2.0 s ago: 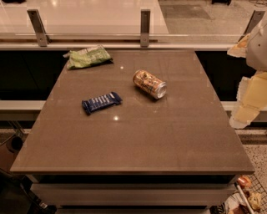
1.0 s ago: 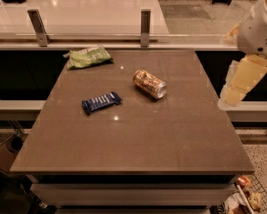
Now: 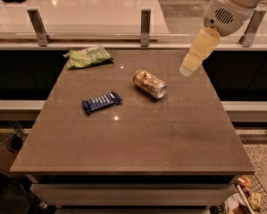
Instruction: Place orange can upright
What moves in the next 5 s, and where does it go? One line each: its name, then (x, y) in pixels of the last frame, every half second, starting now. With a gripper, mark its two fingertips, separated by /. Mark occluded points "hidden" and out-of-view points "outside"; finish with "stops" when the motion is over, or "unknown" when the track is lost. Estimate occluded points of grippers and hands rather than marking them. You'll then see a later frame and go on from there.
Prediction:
robot gripper: (184, 73)/(199, 43) (160, 67)/(189, 38) (150, 64)/(186, 34) (146, 64)/(183, 34) (141, 66)/(179, 38) (135, 73)/(173, 49) (130, 79)/(168, 55) (130, 82)/(169, 60) (131, 85)/(170, 64) (131, 87)/(171, 67) (130, 87)/(169, 68)

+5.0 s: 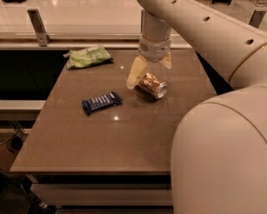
orange can: (150, 84) (150, 84) (150, 84) (149, 85) (148, 85) (147, 84) (147, 84) (152, 82) (157, 78) (162, 71) (163, 62)
robot gripper: (130, 87)/(169, 68) (128, 87)/(167, 69) (129, 89)/(167, 72) (134, 91)/(161, 77) (139, 90)/(158, 78) (138, 90)/(157, 78) (138, 90)/(156, 78) (142, 87)/(161, 76) (146, 83)/(166, 73) (150, 76)/(167, 67) (151, 68)/(165, 59)

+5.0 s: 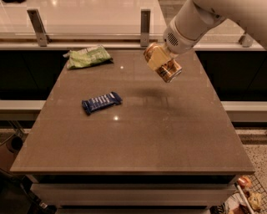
orange can: (163, 62) (161, 56) (156, 53) (159, 57) (162, 61) (165, 64) (167, 65) (168, 64) (169, 65) (169, 66) (169, 67)
robot gripper: (151, 68)/(165, 59) (149, 61)/(162, 52) (146, 58)/(157, 49) (150, 62)/(159, 51) (153, 65)/(162, 54) (157, 68)/(165, 56) (159, 69)/(168, 58) (160, 68)/(169, 57) (161, 69)/(170, 58) stops

